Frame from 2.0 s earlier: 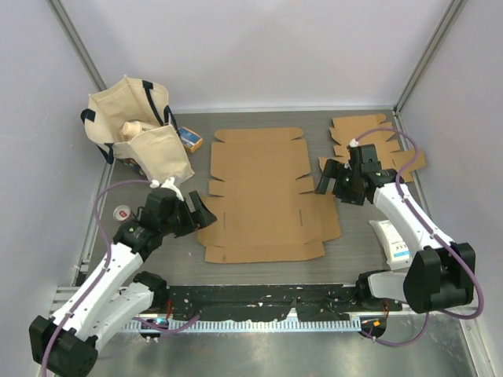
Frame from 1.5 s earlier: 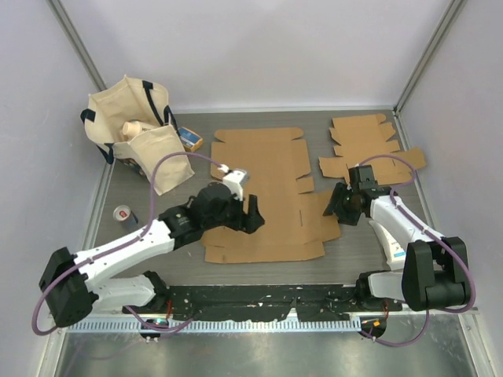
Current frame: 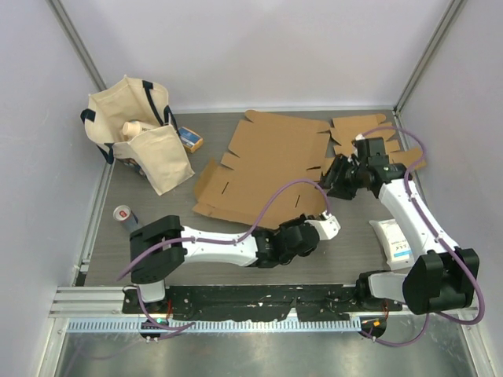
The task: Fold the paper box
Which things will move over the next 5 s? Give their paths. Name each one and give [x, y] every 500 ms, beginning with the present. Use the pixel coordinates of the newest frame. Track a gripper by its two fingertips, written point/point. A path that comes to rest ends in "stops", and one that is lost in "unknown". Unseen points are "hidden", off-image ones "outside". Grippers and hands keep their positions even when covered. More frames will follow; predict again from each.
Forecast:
large brown cardboard box blank: [268, 170] [276, 136] [285, 142] [282, 140] [279, 140] [269, 145] [258, 160] [275, 164] [276, 183] [273, 203] [269, 212]
robot's left gripper: [300, 220]/[300, 220] [296, 153]/[296, 153] [285, 93]/[286, 93] [278, 80]/[278, 80] [254, 88]/[277, 86] [177, 96]/[211, 113] [164, 107]/[202, 118] [218, 130]/[251, 141] [224, 131]/[250, 138] [219, 131]/[245, 138] [226, 133]/[246, 140]
robot's right gripper: [317, 187]/[328, 193] [346, 116]/[373, 127] [281, 153]/[307, 147] [268, 153]/[298, 146] [299, 142]/[300, 142] [297, 144]/[298, 144] [296, 162]/[296, 162] [315, 154]/[316, 154] [308, 154]/[308, 154] [294, 157]/[294, 156] [291, 157]/[291, 157]

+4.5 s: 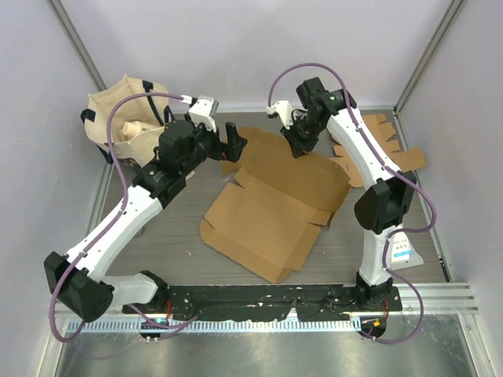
large brown cardboard box blank: [273, 203] [269, 212] [266, 213] [263, 210] [266, 214] [270, 216] [270, 217] [259, 216] [256, 219] [258, 222] [259, 224]
robot's left gripper: [219, 131]/[246, 139] [225, 133]/[245, 139] [230, 132]/[244, 137] [237, 135]/[239, 135] [230, 146]/[230, 146] [233, 148]/[234, 148] [236, 148]/[236, 148] [220, 150]/[233, 151] [205, 191]/[222, 189] [210, 196]/[228, 192] [229, 193]/[242, 190]
robot's right gripper: [294, 157]/[294, 156] [291, 157]/[291, 157] [286, 157]/[287, 157] [282, 153]/[282, 153] [284, 145]/[299, 135] [298, 150]/[321, 138] [272, 156]/[282, 139] [265, 149]/[265, 149] [267, 151]/[267, 151] stops

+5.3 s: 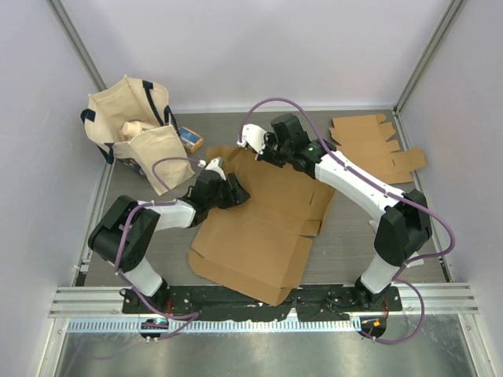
large brown cardboard box blank: [259, 225] [256, 233] [256, 234] [262, 225] [268, 217] [273, 213] [275, 218] stops
robot's left gripper: [238, 198]/[249, 195] [223, 178]/[236, 175] [191, 174]/[208, 166] [197, 161]/[216, 155] [215, 156]/[217, 155] [227, 178]/[229, 178] [217, 186]/[230, 185] [216, 169]/[235, 170] [221, 158]/[234, 161] [236, 161]/[244, 166] [237, 163]/[241, 165]
robot's right gripper: [266, 154]/[266, 153] [269, 155]/[269, 155] [267, 166]/[267, 166] [268, 156]/[268, 156] [267, 150]/[267, 149] [266, 154]/[267, 154] [267, 163]/[267, 163] stops

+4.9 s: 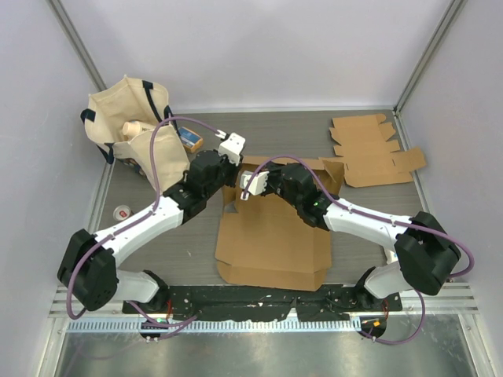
robot's left gripper: [238, 162]/[242, 165] [237, 164]/[238, 164] [236, 163]/[237, 163] [236, 164]/[236, 164] [236, 165]/[237, 165] [223, 165]/[240, 170] [189, 178]/[208, 174] [209, 193]/[223, 190] [225, 179]/[238, 178] [211, 186]/[224, 184] [221, 226]/[240, 222]
robot's right gripper: [266, 163]/[266, 162] [267, 171]/[271, 157] [276, 160]/[306, 150] [283, 160]/[289, 177] [281, 158]/[283, 169] [279, 159]/[279, 159] [282, 164]/[282, 165] stops

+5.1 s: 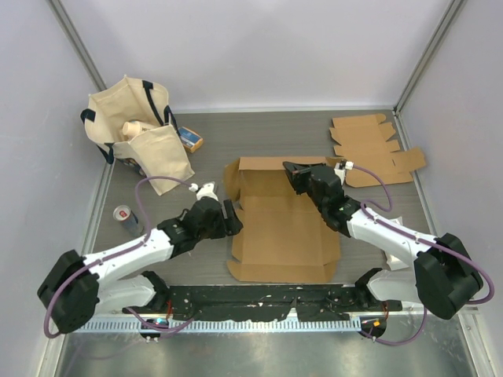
large brown cardboard box blank: [283, 218] [282, 216] [281, 218] [281, 218] [282, 218] [282, 218] [281, 218] [277, 215] [275, 212] [274, 209] [275, 208]
robot's left gripper: [222, 227]/[240, 223] [215, 225]/[228, 221] [207, 228]/[220, 223] [215, 204]/[234, 202] [247, 196]/[261, 197] [227, 198]/[237, 199] [218, 187]/[238, 190] [232, 183]/[241, 185] [236, 177]/[239, 177] [230, 179]/[233, 179] [229, 179]/[230, 179]
robot's right gripper: [285, 164]/[285, 164] [286, 164]/[286, 165] [288, 168]/[288, 168] [287, 168]/[287, 168] [286, 168]/[287, 168] [286, 168]/[286, 168] [285, 167]/[285, 168] [282, 167]/[282, 168] [280, 166]/[280, 167] [275, 165]/[275, 166] [271, 162]/[272, 175]

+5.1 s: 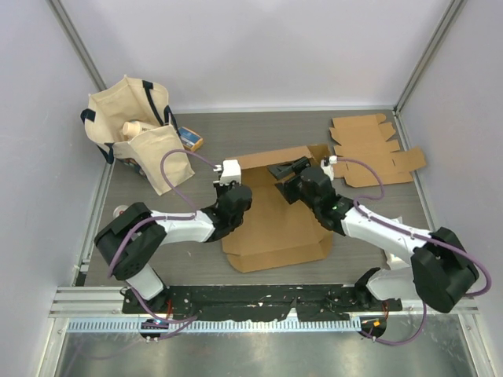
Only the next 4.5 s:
large brown cardboard box blank: [275, 207] [272, 213] [270, 215] stops
robot's left gripper: [228, 181]/[228, 181] [223, 184]/[224, 184] [223, 185]/[224, 185] stops
robot's right gripper: [270, 168]/[277, 183] [304, 144]/[326, 148] [294, 166]/[303, 168] [300, 161]/[304, 166] [303, 182]/[304, 182] [315, 186]/[315, 186] [317, 188]/[317, 188] [305, 188]/[306, 188] [297, 197]/[297, 197] [306, 198]/[308, 198]

